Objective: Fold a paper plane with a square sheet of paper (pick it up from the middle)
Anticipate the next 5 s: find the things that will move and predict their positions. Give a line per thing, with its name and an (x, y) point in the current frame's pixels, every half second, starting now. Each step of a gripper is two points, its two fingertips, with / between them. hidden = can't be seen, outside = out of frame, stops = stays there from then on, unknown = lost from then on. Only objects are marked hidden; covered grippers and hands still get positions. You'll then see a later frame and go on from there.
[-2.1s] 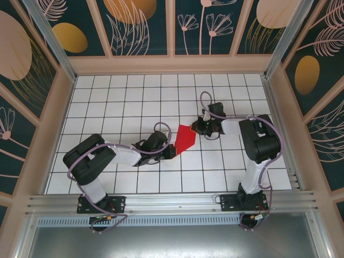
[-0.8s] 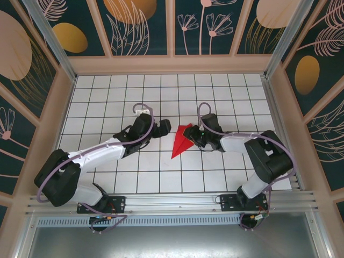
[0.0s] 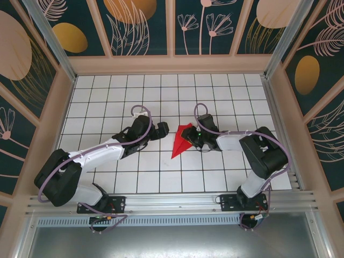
red folded paper: (184, 138) (183, 138) (181, 130) (178, 123) (176, 118) (175, 118) (165, 118) (158, 123) (151, 128) (146, 131) (147, 132)
robot's left gripper: (148, 131)/(165, 127) (149, 131)/(165, 127) (150, 134)/(165, 129) (163, 130)/(170, 123) (171, 124)/(172, 120) (171, 124)/(171, 123) (160, 123)/(161, 123) (135, 125)/(136, 125) (146, 132)/(159, 132) (124, 127)/(141, 120) (111, 131)/(127, 121)
robot's right gripper: (182, 135)/(187, 139) (179, 135)/(182, 137) (180, 135)/(180, 135) (179, 118)/(179, 118) (174, 116)/(174, 117) (174, 117)/(174, 118) (184, 116)/(190, 121) (192, 120)/(201, 127) (192, 122)/(201, 129) (160, 132)/(165, 134) (143, 137)/(147, 138)

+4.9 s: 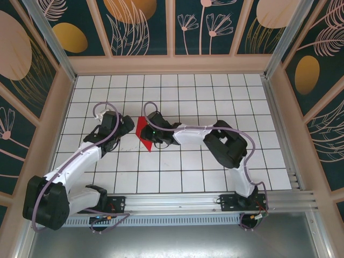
red folded paper: (146, 131) (152, 135) (163, 138) (163, 138) (164, 137) (165, 138) (166, 138) stops
robot's left gripper: (111, 131)/(128, 122) (113, 132)/(129, 122) (124, 132)/(139, 124) (134, 137)/(146, 129) (138, 140)/(150, 132) (148, 143)/(157, 136) (153, 144)/(159, 140) (155, 146)/(160, 142) (156, 146)/(161, 142) (161, 141)/(164, 139) (162, 141)/(163, 140)
robot's right gripper: (143, 135)/(147, 136) (151, 142)/(155, 142) (163, 141)/(168, 140) (165, 141)/(170, 142) (168, 141)/(171, 142) (171, 140)/(174, 142) (171, 141)/(174, 143) (171, 141)/(174, 143) (171, 141)/(174, 143) (170, 140)/(174, 143) (172, 133)/(179, 134)

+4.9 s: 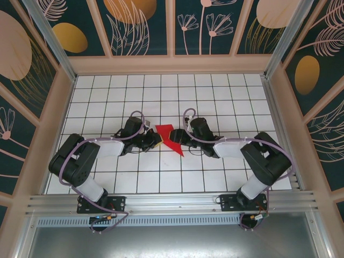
red folded paper: (168, 138) (168, 137) (168, 135) (167, 136) (162, 136) (159, 137) stops
robot's left gripper: (162, 141)/(163, 140) (162, 141)/(163, 140) (163, 139)/(163, 138) (162, 139)/(163, 139) (159, 137)/(162, 135) (148, 131)/(153, 126) (151, 137)/(154, 133) (157, 139)/(159, 137) (160, 142)/(162, 140) (161, 141)/(163, 139) (162, 140)/(163, 138)
robot's right gripper: (170, 135)/(177, 137) (174, 138)/(184, 133) (170, 150)/(175, 144) (168, 145)/(172, 141) (168, 142)/(168, 142) (166, 139)/(166, 139) (165, 143)/(165, 143) stops

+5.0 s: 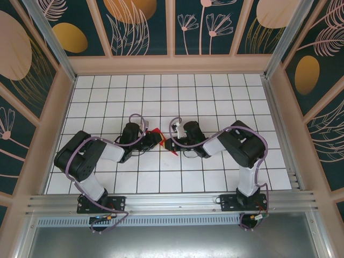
robot's left gripper: (162, 140)/(163, 138) (162, 139)/(164, 137) (162, 139)/(164, 137) (162, 139)/(164, 137) (161, 135)/(163, 134) (157, 143)/(159, 141) (158, 144)/(160, 143) stops

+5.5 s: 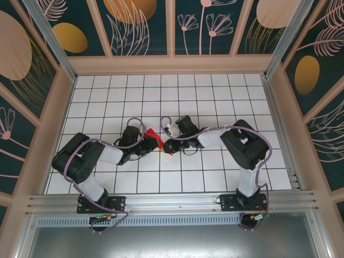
robot's right gripper: (163, 150)/(165, 149) (165, 150)/(165, 150) (164, 150)/(165, 150) (164, 151)/(164, 151) (165, 151)/(166, 150) (168, 152)/(168, 152) (167, 146)/(167, 146) (162, 150)/(163, 150) (164, 150)/(165, 150) (167, 152)/(167, 152) (169, 153)/(169, 153)

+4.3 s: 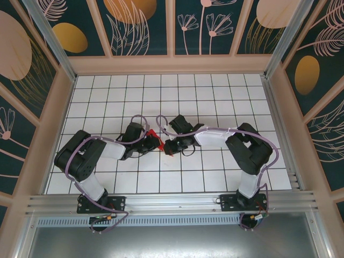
robot's right gripper: (165, 152)/(166, 152) (169, 153)/(169, 153) (169, 153)/(169, 153) (172, 155)/(172, 155) (174, 155)/(174, 155) (167, 150)/(167, 150) (167, 151)/(167, 151) (167, 151)/(167, 151) (163, 149)/(163, 149) (164, 152)/(164, 152) (174, 160)/(174, 160)

